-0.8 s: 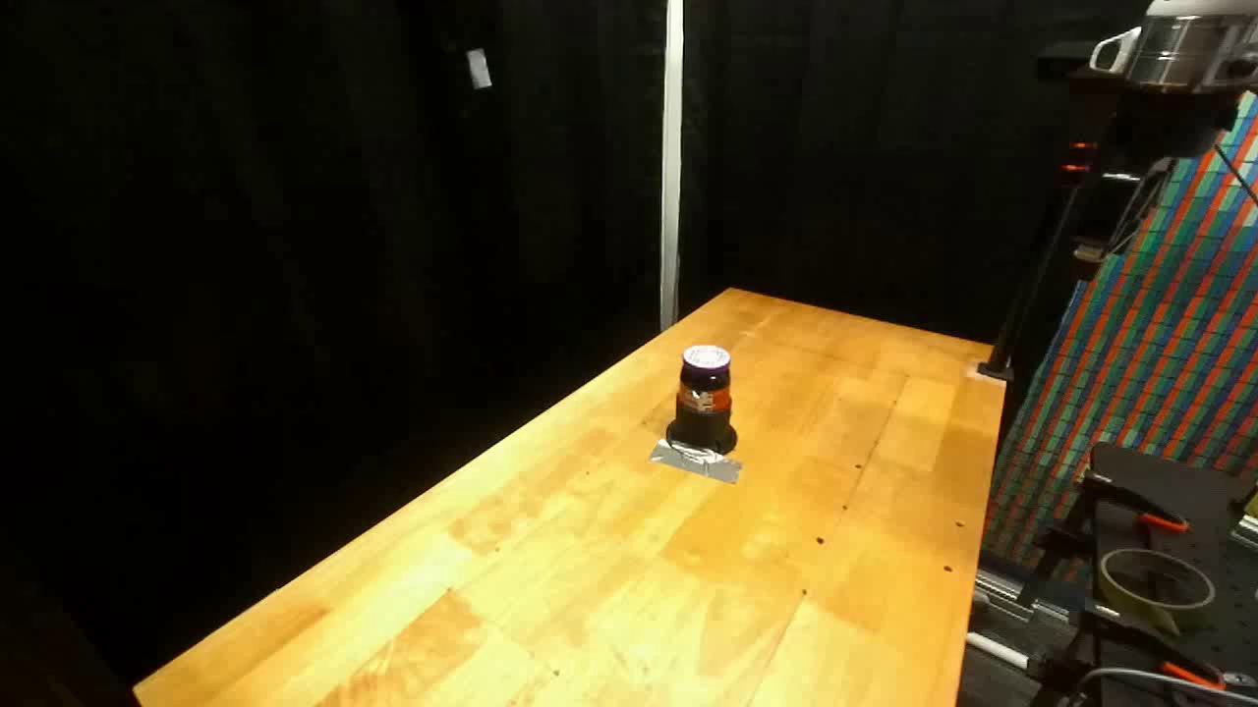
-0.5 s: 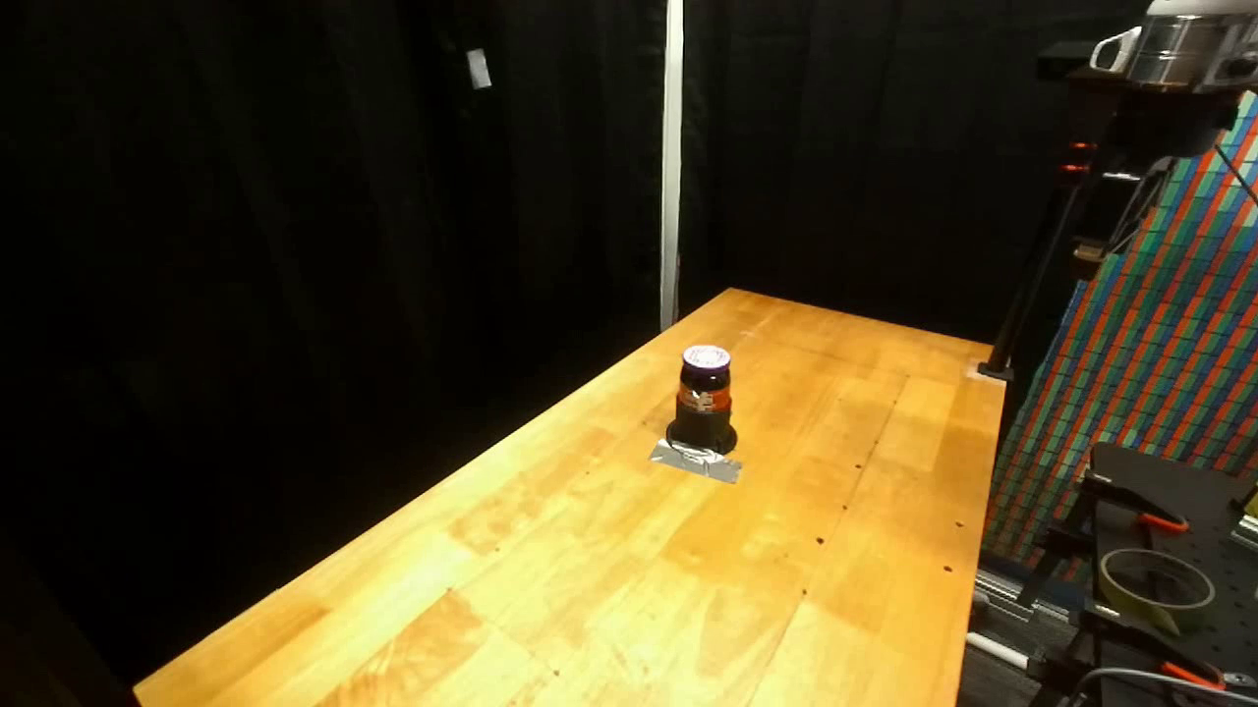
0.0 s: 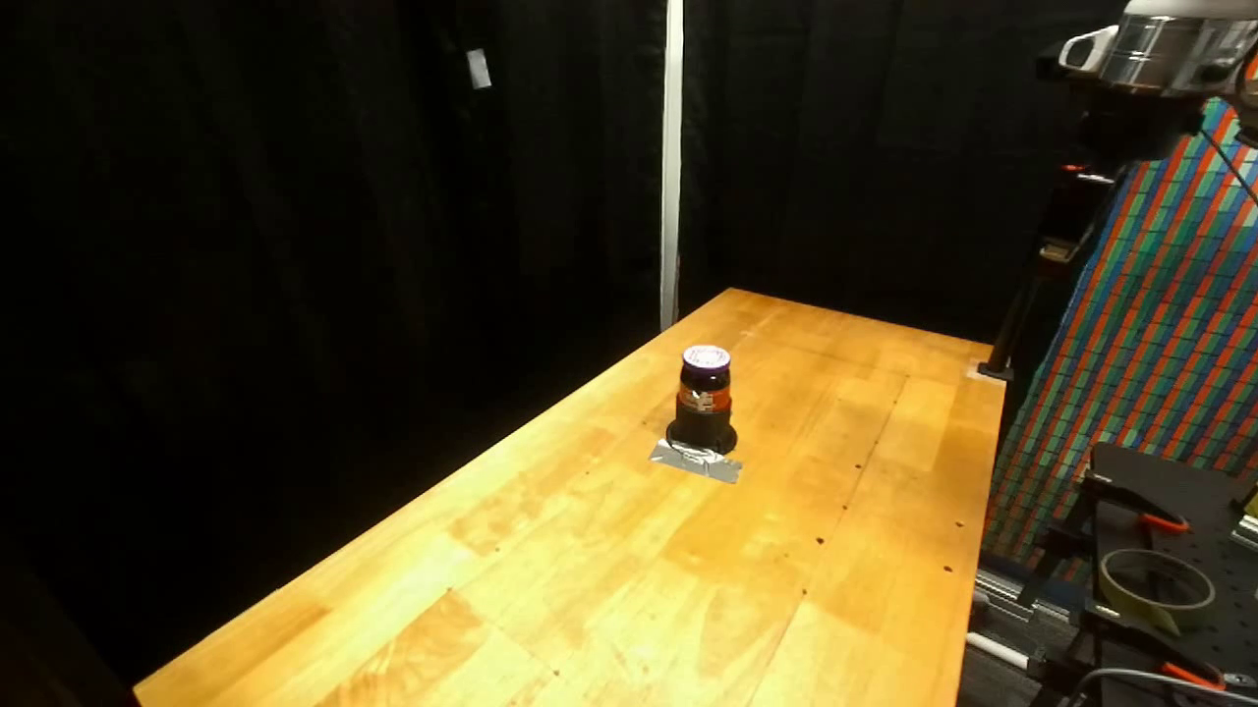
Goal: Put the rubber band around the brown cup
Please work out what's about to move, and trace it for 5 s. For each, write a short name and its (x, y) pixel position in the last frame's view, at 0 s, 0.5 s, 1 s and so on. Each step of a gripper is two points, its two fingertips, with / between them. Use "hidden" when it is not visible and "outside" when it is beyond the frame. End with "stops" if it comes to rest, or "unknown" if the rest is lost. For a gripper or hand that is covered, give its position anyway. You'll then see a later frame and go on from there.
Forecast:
rubber band: (1056, 247) (923, 264) (831, 288) (743, 313) (697, 333) (688, 349) (680, 363) (683, 362) (686, 360) (693, 361) (716, 372)
gripper: (1062, 248)/(1041, 275) (917, 266)/(910, 293) (803, 299)/(797, 319) (732, 320)/(720, 338) (695, 333)/(679, 352) (690, 349)/(674, 371) (698, 355)/(682, 379) (709, 360)/(695, 386) (712, 361)/(699, 389) (711, 360)/(698, 389) (733, 361)/(723, 390)

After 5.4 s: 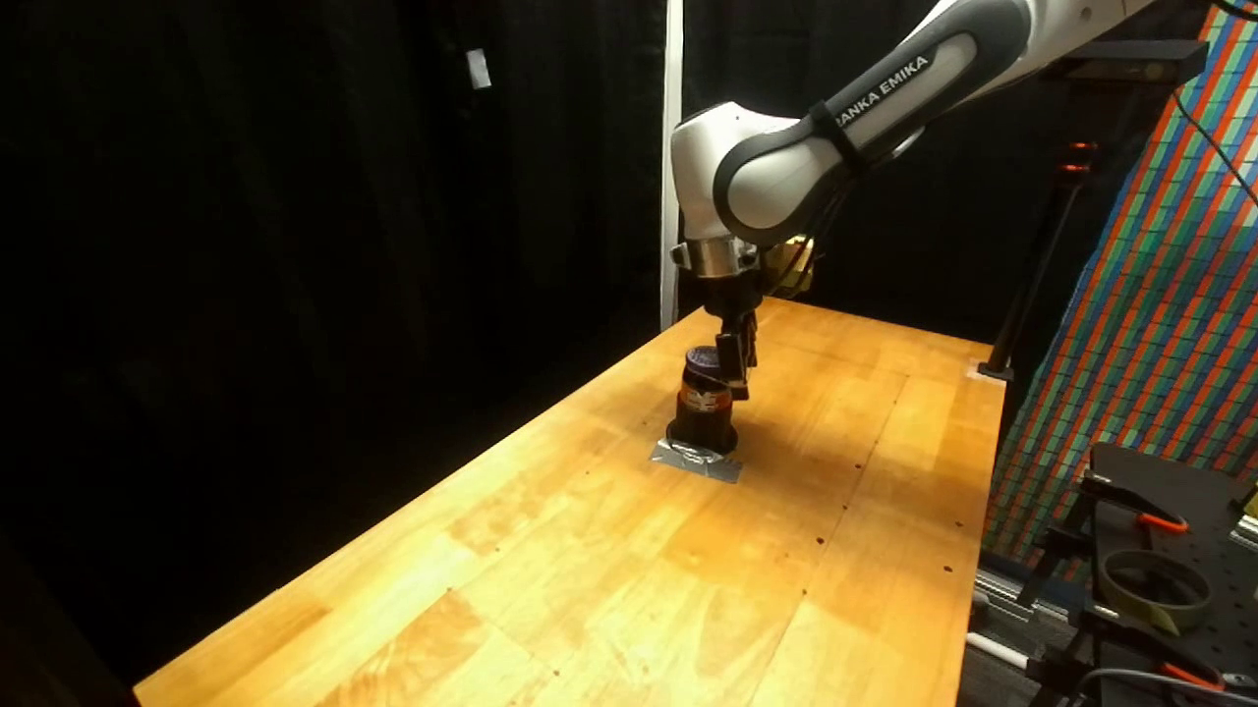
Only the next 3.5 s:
rubber band: (735, 379) (720, 383) (722, 381) (723, 377) (721, 377) (721, 375) (714, 372) (710, 371)
gripper: (751, 366)/(743, 397) (743, 371)/(738, 407) (753, 383)/(750, 407) (755, 372)/(753, 378) (750, 373)/(748, 380) (749, 371)/(747, 378) (727, 349)/(724, 356) (744, 345)/(736, 369)

